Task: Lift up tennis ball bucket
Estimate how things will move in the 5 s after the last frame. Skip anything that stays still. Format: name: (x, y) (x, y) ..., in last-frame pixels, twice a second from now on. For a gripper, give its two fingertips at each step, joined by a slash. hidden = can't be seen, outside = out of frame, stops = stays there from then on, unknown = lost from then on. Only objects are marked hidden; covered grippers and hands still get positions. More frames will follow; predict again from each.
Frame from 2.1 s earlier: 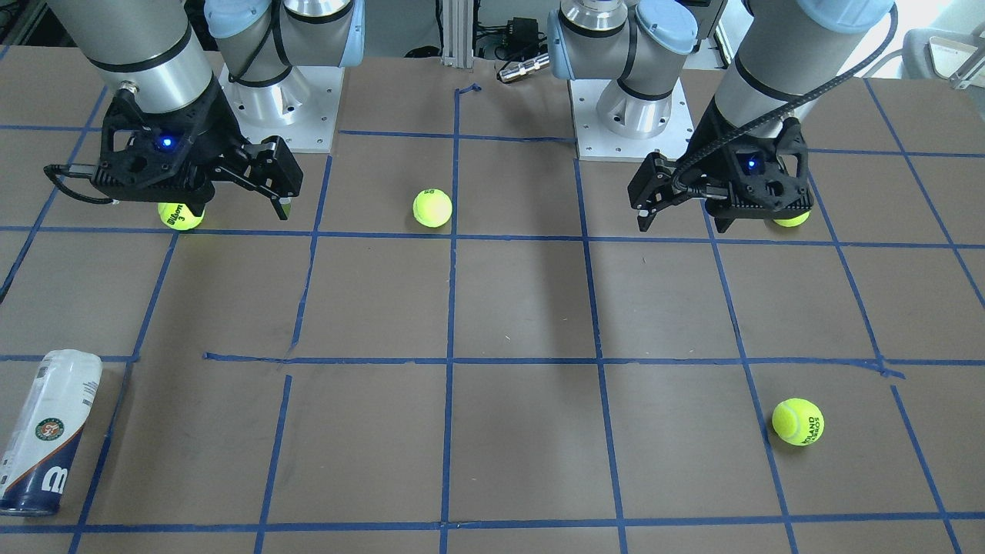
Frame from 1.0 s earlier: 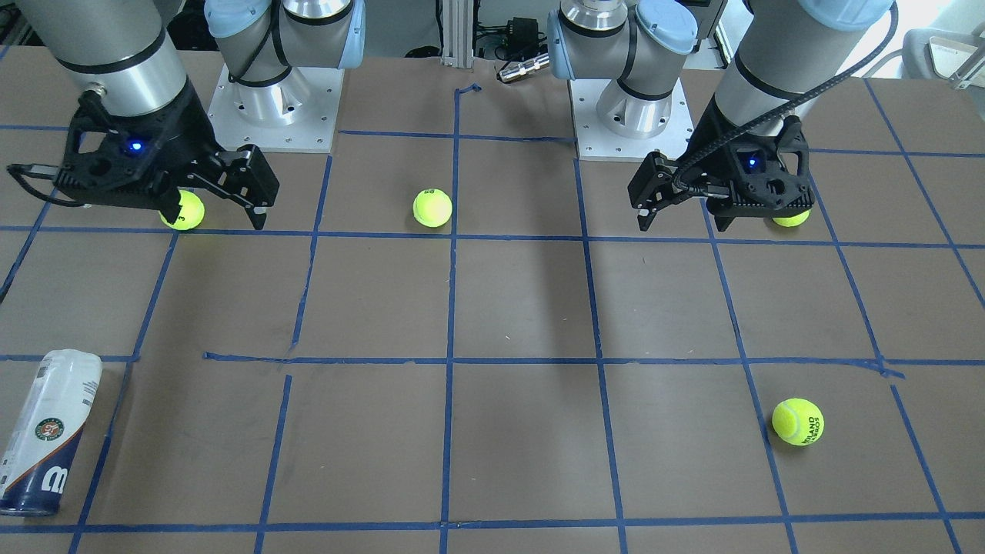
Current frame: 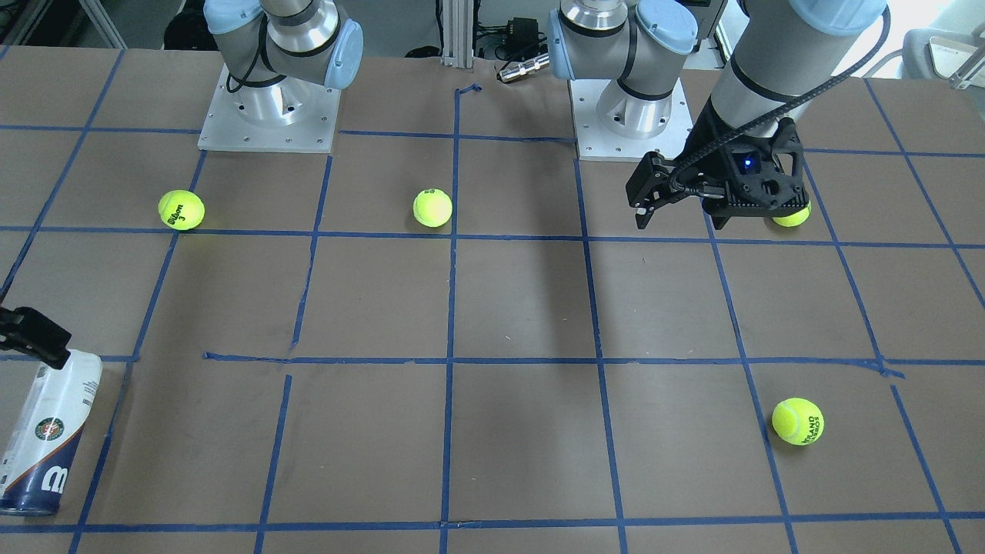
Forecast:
white and blue tennis ball can: (49, 432) (49, 432) (49, 432) (49, 432) (49, 432) (49, 432) (49, 432) (47, 434) (67, 438) (153, 440) (295, 425)
robot's right gripper: (60, 359)/outside (32, 408)/outside (51, 437)/outside (74, 438)/(13, 431) (86, 432)/(27, 426) (88, 432)/(32, 426) (93, 432)/(35, 427) (84, 432)/(36, 428) (85, 435)/(45, 437) (177, 431)/(135, 448) (319, 427)/(287, 460)

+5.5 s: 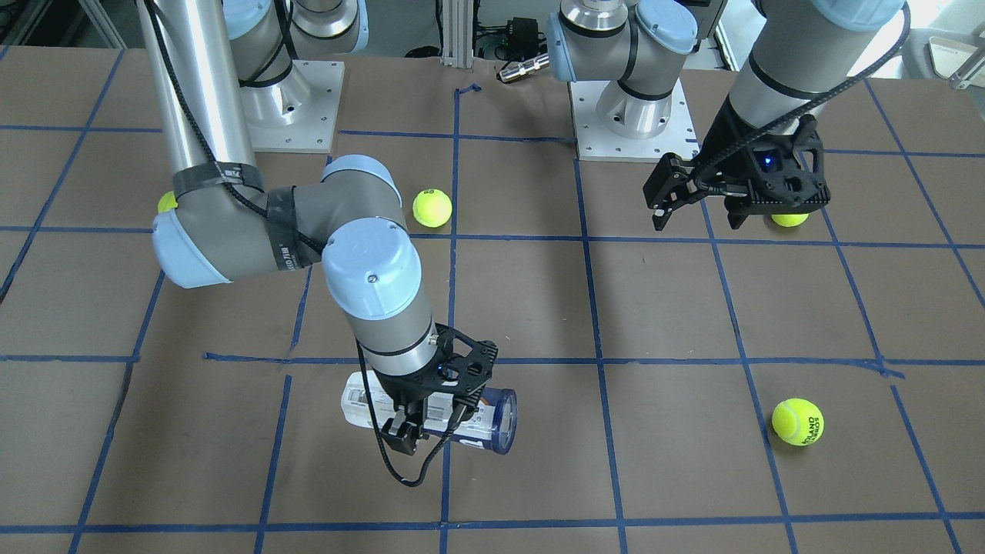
white and blue tennis ball can: (431, 411) (470, 395) (508, 380) (516, 377) (516, 376) (516, 376) (521, 379) (526, 382) stops
robot's left gripper: (727, 224)/(658, 226) (734, 225)/(666, 228) (735, 225)/(666, 228) (735, 224)/(666, 227) (735, 225)/(666, 228) (734, 225)/(666, 228) (734, 226)/(666, 229) (733, 227)/(665, 230) (730, 236)/(663, 239) (698, 292)/(635, 289) (657, 354)/(601, 345)
robot's right gripper: (437, 399)/(421, 435) (487, 379)/(481, 415) (511, 368)/(510, 402) (523, 361)/(525, 396) (518, 360)/(518, 397) (515, 358)/(512, 401) (517, 351)/(510, 402) (475, 338)/(459, 394) (368, 278)/(328, 337) (268, 197)/(200, 247) (252, 188)/(161, 215)

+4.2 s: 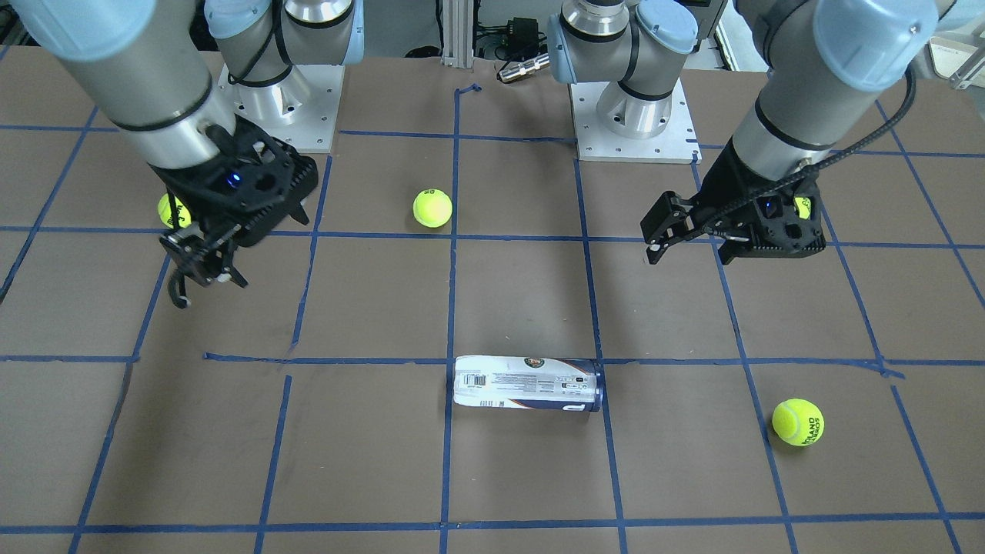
white and blue tennis ball can: (528, 383) (528, 383) (528, 383) (528, 383) (528, 383) (534, 387) (551, 398) (567, 408) (590, 411) (605, 410) (587, 412)
robot's left gripper: (719, 257)/(653, 258) (678, 325)/(618, 320) (643, 369)/(591, 358) (625, 384)/(578, 369) (610, 389)/(567, 374) (595, 384)/(557, 372) (580, 384)/(565, 380) (590, 394)/(590, 394) (604, 396)/(604, 396) (601, 393)/(601, 393) (572, 394)/(572, 394)
robot's right gripper: (307, 229)/(252, 286) (259, 191)/(177, 229) (245, 188)/(149, 208) (248, 193)/(151, 203) (250, 190)/(156, 196) (254, 192)/(163, 193) stops

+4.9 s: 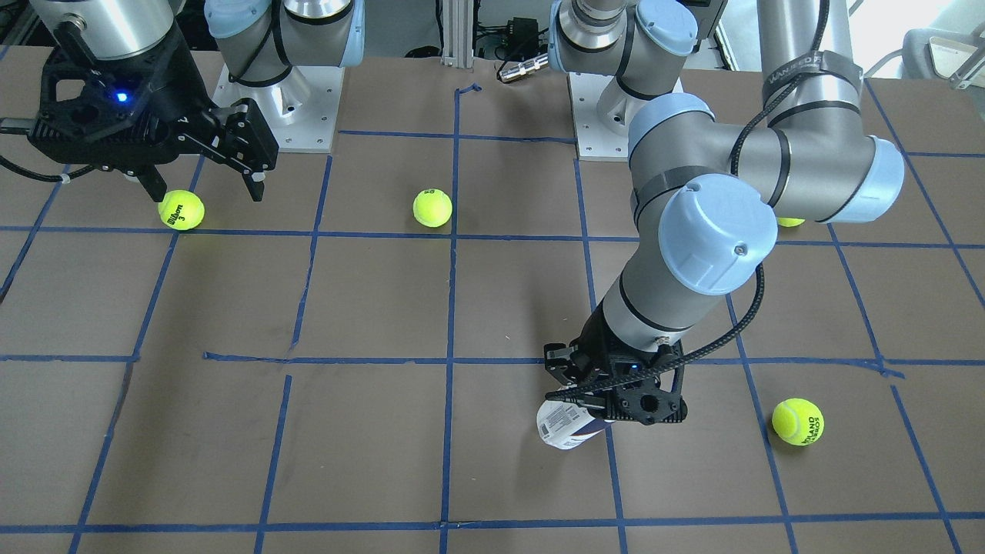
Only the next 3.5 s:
robot's left gripper: (576, 392)/(576, 392) (564, 405)/(564, 405) (587, 399)/(537, 398) (609, 363)/(537, 361) (672, 316)/(592, 314) (750, 268)/(670, 265) (760, 244)/(685, 243) (757, 239)/(683, 238)

